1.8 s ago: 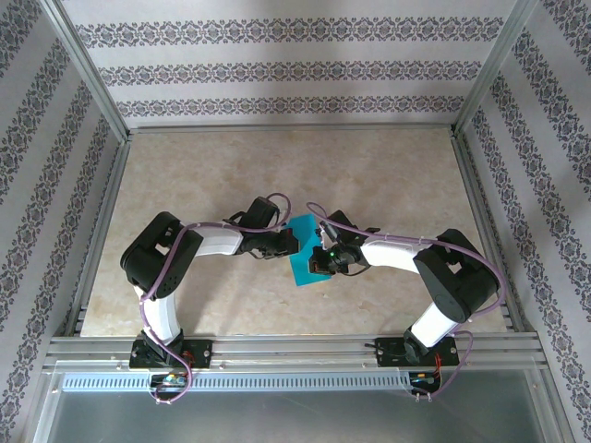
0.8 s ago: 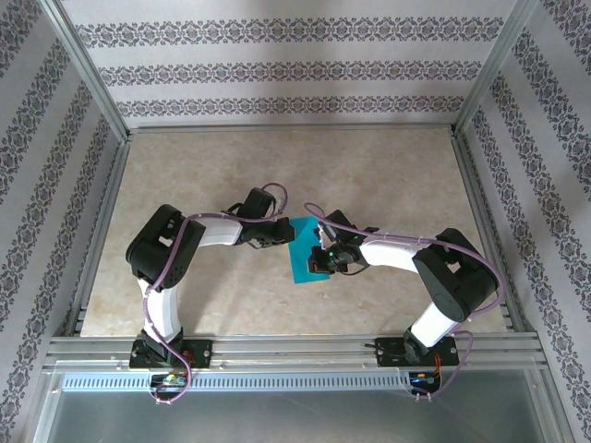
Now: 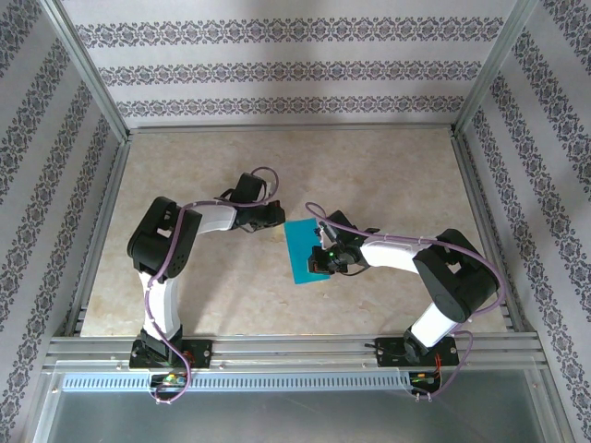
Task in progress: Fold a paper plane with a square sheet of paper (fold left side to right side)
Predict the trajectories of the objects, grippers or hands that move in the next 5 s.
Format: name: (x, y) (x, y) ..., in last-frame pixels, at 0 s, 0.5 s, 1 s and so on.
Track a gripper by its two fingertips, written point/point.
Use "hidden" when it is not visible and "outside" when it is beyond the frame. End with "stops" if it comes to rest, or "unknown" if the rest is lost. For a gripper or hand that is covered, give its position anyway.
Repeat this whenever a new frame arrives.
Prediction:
robot's left gripper: (284, 219)/(284, 219) (285, 215)/(285, 215) (300, 235)/(300, 235) (297, 233)/(297, 233) (286, 216)/(287, 216) (281, 210)/(281, 210) (284, 227)/(284, 227) (288, 245)/(288, 245) (285, 251)/(285, 251) stops
robot's right gripper: (312, 269)/(312, 269) (311, 269)/(312, 269) (311, 269)/(312, 269) (311, 268)/(311, 268) (310, 265)/(310, 265) (306, 267)/(306, 267) (296, 255)/(307, 258) (320, 239)/(339, 246) (317, 244)/(335, 250) (314, 265)/(325, 270) (312, 275)/(323, 279)

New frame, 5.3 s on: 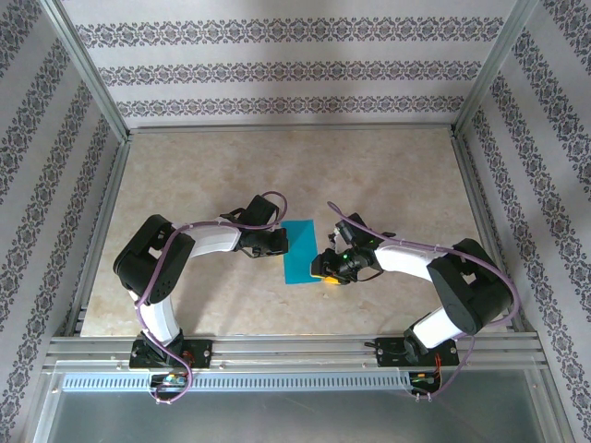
robot's left gripper: (286, 250)/(286, 250) (286, 250)/(286, 250) (286, 250)/(286, 250) (286, 250)/(286, 250) (286, 250)/(286, 250) (286, 250)/(286, 250) (286, 250)/(287, 250) (277, 239)/(287, 240) (296, 267)/(311, 281) (300, 264)/(311, 280) (306, 269)/(306, 270)
robot's right gripper: (312, 275)/(323, 279) (312, 274)/(323, 279) (312, 275)/(322, 279) (308, 274)/(319, 278) (303, 269)/(315, 274) (302, 254)/(313, 259) (306, 248)/(314, 252) (311, 250)/(311, 250) stops

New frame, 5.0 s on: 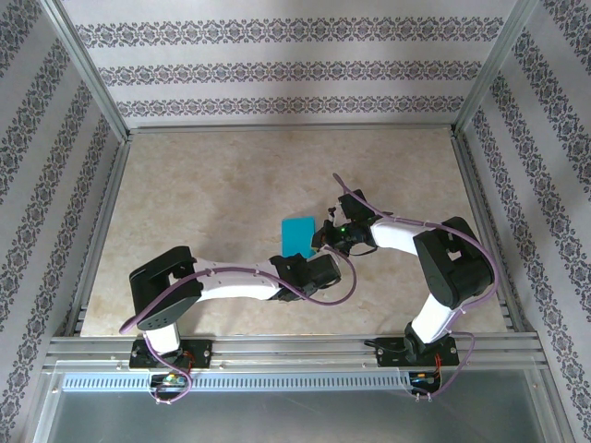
robot's left gripper: (306, 269)/(306, 270) (306, 269)/(307, 269) (308, 267)/(308, 267) (310, 267)/(310, 267) (302, 267)/(302, 267) (294, 264)/(294, 264) (291, 262)/(291, 262) stops
robot's right gripper: (311, 247)/(312, 247) (332, 215)/(342, 221) (332, 266)/(332, 267) (319, 277)/(320, 277) stops

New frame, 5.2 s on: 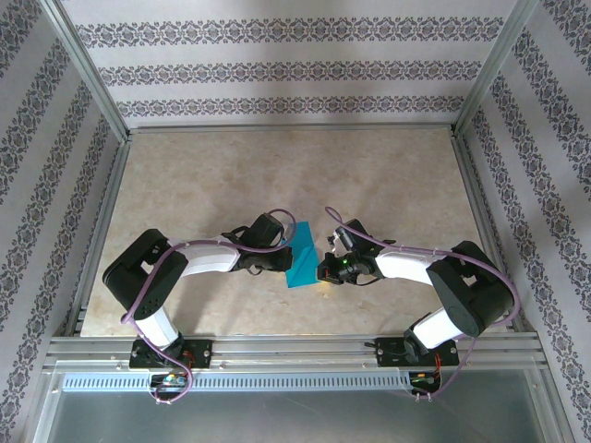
robot's left gripper: (289, 263)/(290, 263) (289, 262)/(289, 262) (288, 263)/(288, 263) (290, 262)/(290, 262) (290, 262)/(290, 262) (290, 262)/(290, 262) (290, 262)/(291, 262) (289, 261)/(292, 262) (283, 246)/(289, 247) (293, 272)/(295, 272) (297, 274)/(299, 274)
robot's right gripper: (318, 278)/(318, 278) (318, 278)/(318, 278) (318, 278)/(318, 278) (317, 276)/(319, 276) (302, 256)/(302, 256) (297, 258)/(297, 259) (298, 259)/(299, 259) stops

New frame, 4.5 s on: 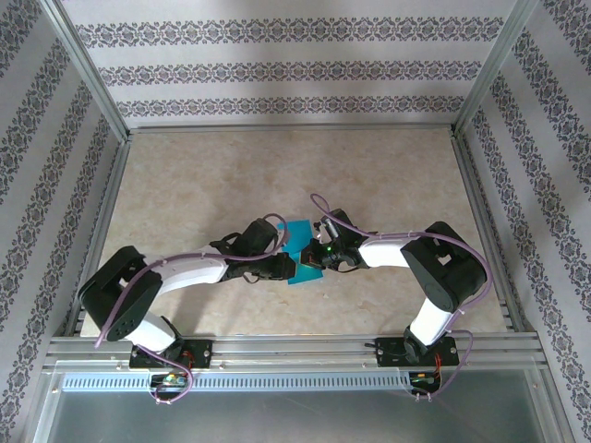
robot's right gripper: (301, 261)/(301, 262) (301, 261)/(301, 262) (300, 262)/(301, 262) (300, 262)/(301, 262) (300, 262)/(301, 262) (298, 258)/(299, 258) (297, 266)/(297, 266) (302, 260)/(303, 261) (314, 248)/(314, 248) (314, 243)/(315, 244) (305, 258)/(305, 259)

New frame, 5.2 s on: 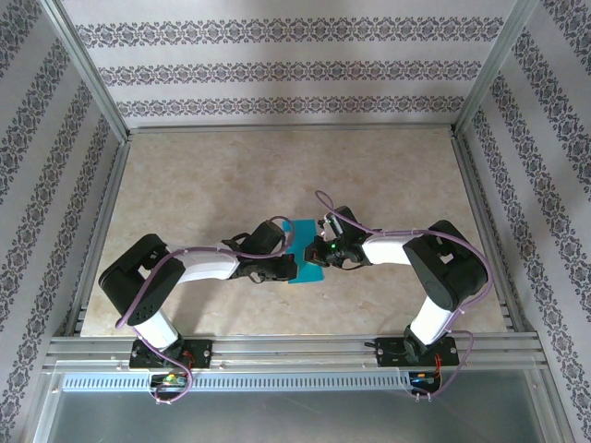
robot's left gripper: (296, 274)/(296, 274) (301, 268)/(301, 268) (300, 272)/(301, 272) (296, 275)/(296, 275) (293, 278)/(293, 278) (292, 280)/(292, 280) (290, 283)/(290, 283) (286, 284)/(286, 284) (295, 274)/(295, 274) (297, 271)/(297, 271) (284, 288)/(284, 288)

